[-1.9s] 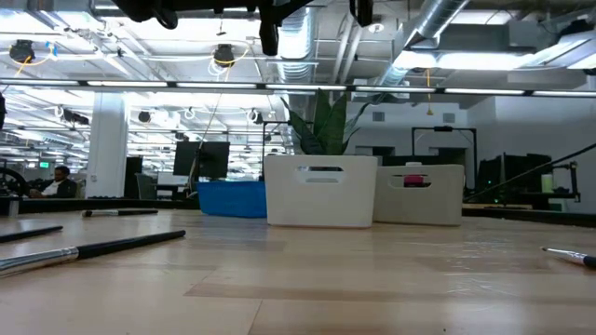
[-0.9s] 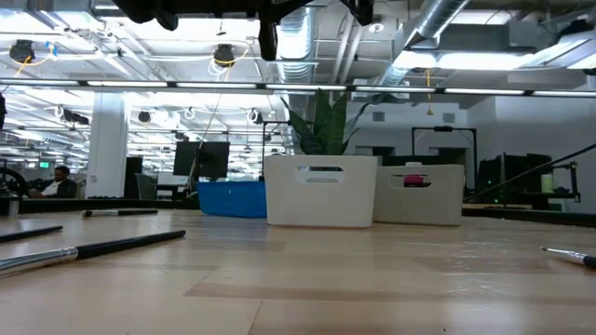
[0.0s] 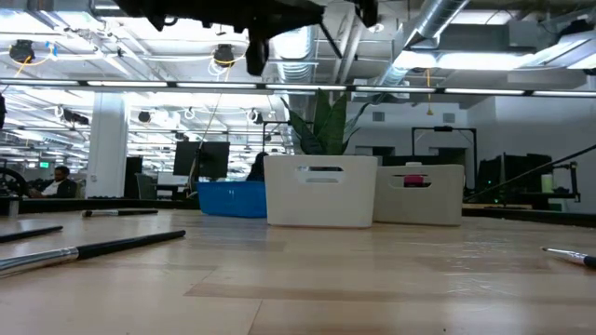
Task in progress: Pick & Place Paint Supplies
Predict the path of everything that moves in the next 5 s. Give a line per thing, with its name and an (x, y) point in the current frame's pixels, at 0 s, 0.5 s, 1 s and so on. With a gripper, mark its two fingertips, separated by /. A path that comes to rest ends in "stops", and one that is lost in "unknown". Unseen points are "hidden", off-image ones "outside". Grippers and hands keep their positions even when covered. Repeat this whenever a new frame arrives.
thin black paintbrush: (326, 33) (309, 76) (321, 123) (324, 160) (324, 161) (324, 161) (315, 176) hidden hidden hidden hidden
robot's left gripper: (322, 15)/(322, 14) (306, 59)/(307, 58) (322, 112)/(323, 111) (321, 147)/(322, 147) (319, 150)/(322, 146) (319, 149)/(323, 144) (317, 152)/(325, 141) (320, 141)/(332, 123) (304, 118)/(314, 101) (258, 159)/(263, 155) (268, 175)/(282, 164)

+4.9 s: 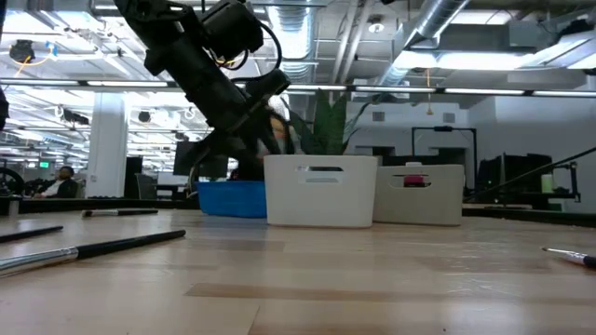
robot's left gripper: (269, 174)/(282, 164) (268, 176)/(283, 163) (263, 179)/(279, 167) (274, 179)/(289, 167) (288, 161)/(302, 148) (303, 109)/(313, 95) (245, 87)/(252, 76) (209, 76)/(204, 61) (184, 64)/(172, 46) (179, 90)/(180, 76) (140, 85)/(118, 46)

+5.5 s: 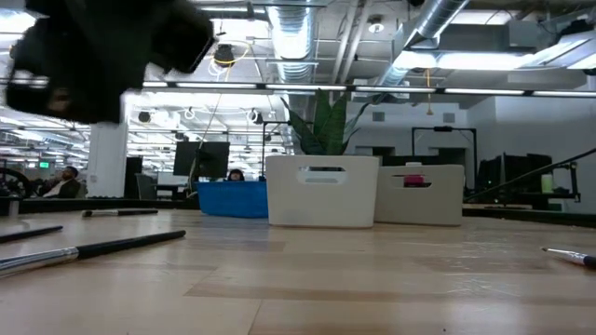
wide-bristled black paintbrush: (119, 212) (119, 212) (119, 212) (119, 212) (119, 212) (119, 212) (118, 212) (139, 188) (204, 141) (286, 114) (311, 134)
robot's left gripper: (115, 122)/(132, 93) (165, 150)/(189, 140) (134, 144)/(149, 143) (83, 188)/(93, 189) (77, 208)/(86, 209) (82, 209)/(91, 210) (77, 221)/(85, 223) (114, 205)/(114, 205) (192, 111)/(192, 111) (282, 97)/(282, 97) (317, 130)/(317, 130)
robot's right gripper: outside outside outside outside outside outside outside/(398, 3) outside/(398, 3) outside/(399, 3) outside outside

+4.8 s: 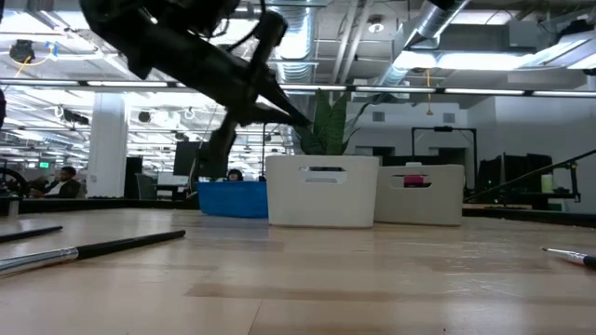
robot's left gripper: (309, 124)/(309, 124) (317, 132)/(317, 132) (315, 136)/(319, 130) (316, 132)/(327, 112) (327, 18)/outside outside outside outside outside outside outside
robot's right gripper: outside outside outside outside (433, 10)/(437, 33) (453, 89)/(476, 102) (500, 171)/(539, 175) (526, 194)/(575, 197) (512, 202)/(563, 206) (544, 234)/outside (544, 244)/outside

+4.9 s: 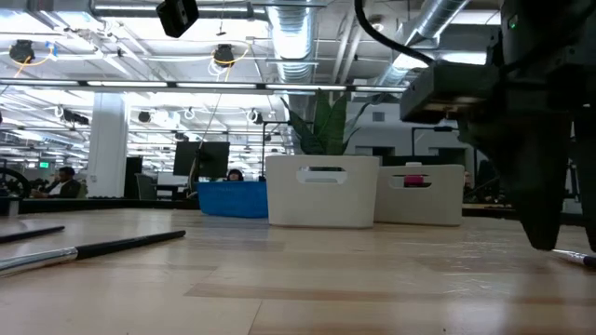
fine-tipped black paintbrush: (577, 258) (577, 258) (573, 258) (569, 259) (560, 261) (543, 264) (527, 266) stops
robot's right gripper: (544, 243)/outside (553, 256)/outside (553, 256)/outside (567, 258)/(577, 259) (504, 208)/(504, 208) (456, 166)/(456, 166) (398, 185)/(432, 194) (415, 219)/(447, 226) (423, 227)/(454, 232) (419, 245)/(451, 250) (443, 260)/(465, 263)

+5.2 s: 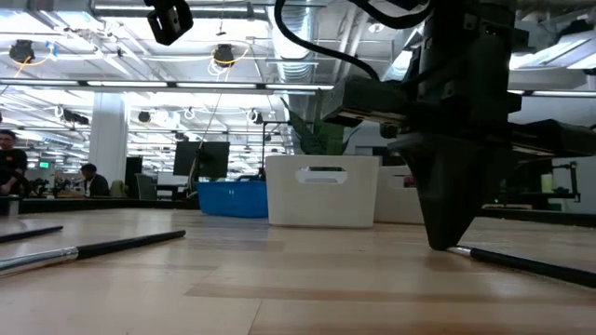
fine-tipped black paintbrush: (527, 265) (450, 237) (309, 156) (249, 108) (214, 71) (201, 52) (206, 56) (220, 82) (236, 113) (252, 143) (252, 163)
robot's left gripper: outside outside (171, 19)/outside (203, 46)/(185, 5) (220, 57)/(206, 10) (216, 45)/(210, 26) (215, 41)/(214, 39) (216, 66)/(216, 65) (244, 92)/(244, 92) (252, 140)/(252, 139) (252, 160)/(252, 160)
robot's right gripper: (452, 261)/(455, 262) (392, 179)/(393, 179) (306, 73)/(306, 73) (265, 41)/(265, 41) (243, 9)/(243, 9) (234, 9)/(234, 9) (231, 5)/(231, 5) (271, 7)/(291, 25) (370, 28)/(395, 39) (405, 1)/(427, 13) (435, 8)/(457, 19)

